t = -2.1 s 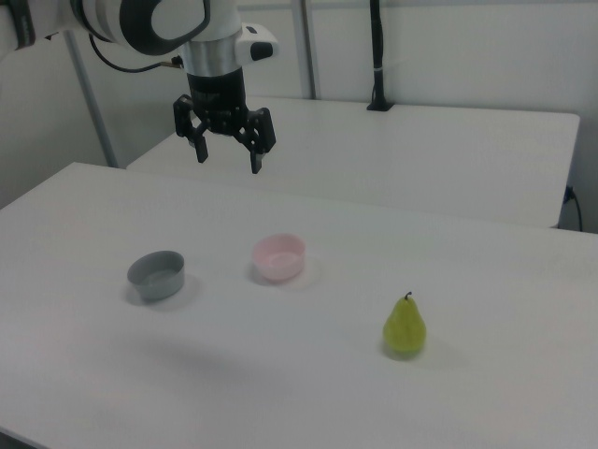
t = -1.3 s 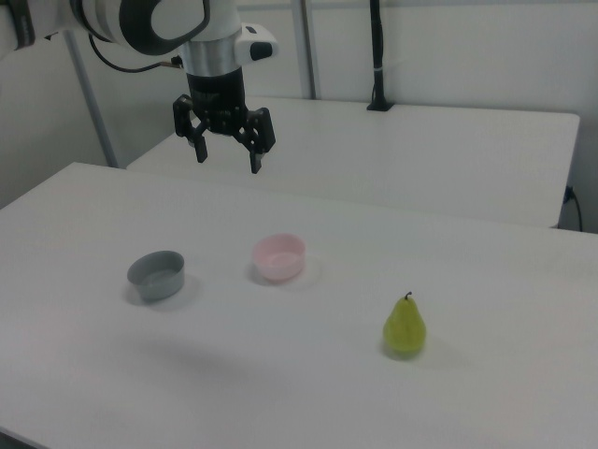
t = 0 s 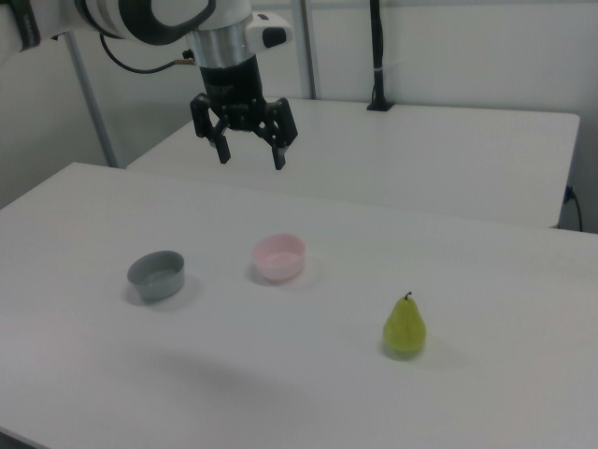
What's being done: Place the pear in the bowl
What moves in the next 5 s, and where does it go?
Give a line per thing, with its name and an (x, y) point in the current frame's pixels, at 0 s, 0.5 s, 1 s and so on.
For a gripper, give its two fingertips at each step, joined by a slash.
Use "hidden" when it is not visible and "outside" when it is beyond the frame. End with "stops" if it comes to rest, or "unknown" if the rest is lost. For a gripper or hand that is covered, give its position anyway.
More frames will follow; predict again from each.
green pear: (405, 327) (405, 327) (405, 327) (405, 327) (405, 327) (405, 328) (408, 329) (404, 320) (389, 288) (374, 255) (344, 232)
gripper: (281, 167)/(230, 161) (325, 170)/(271, 169) (398, 211)/(345, 211) (419, 262)/(367, 256) (427, 300)/(379, 292) (429, 318)/(381, 309) (427, 329)/(390, 321) (423, 329)/(395, 323) (423, 303)/(393, 298) (392, 258)/(362, 254) (345, 218)/(318, 214)

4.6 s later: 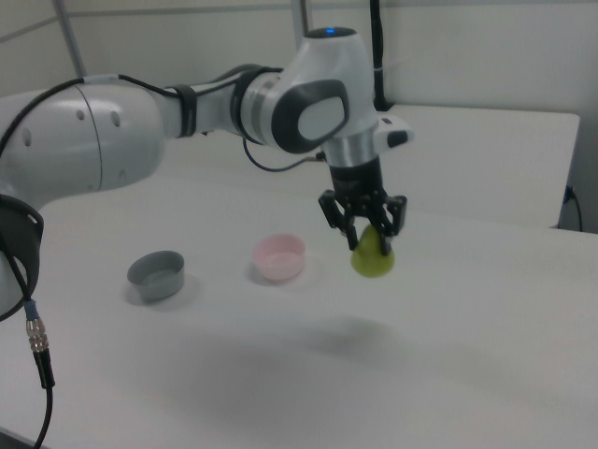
green pear: (372, 252) (340, 230) (308, 208) (278, 188) (277, 210) (277, 231) (277, 242) (277, 246) stops
gripper: (386, 252)/(356, 248) (340, 214)/(314, 211) (299, 169)/(275, 168) (287, 187)/(264, 185) (285, 218)/(263, 215) (284, 232)/(262, 229) (285, 242)/(263, 240) (293, 239)/(257, 235) (299, 212)/(262, 209) (279, 183)/(240, 179) (232, 164)/(191, 153)

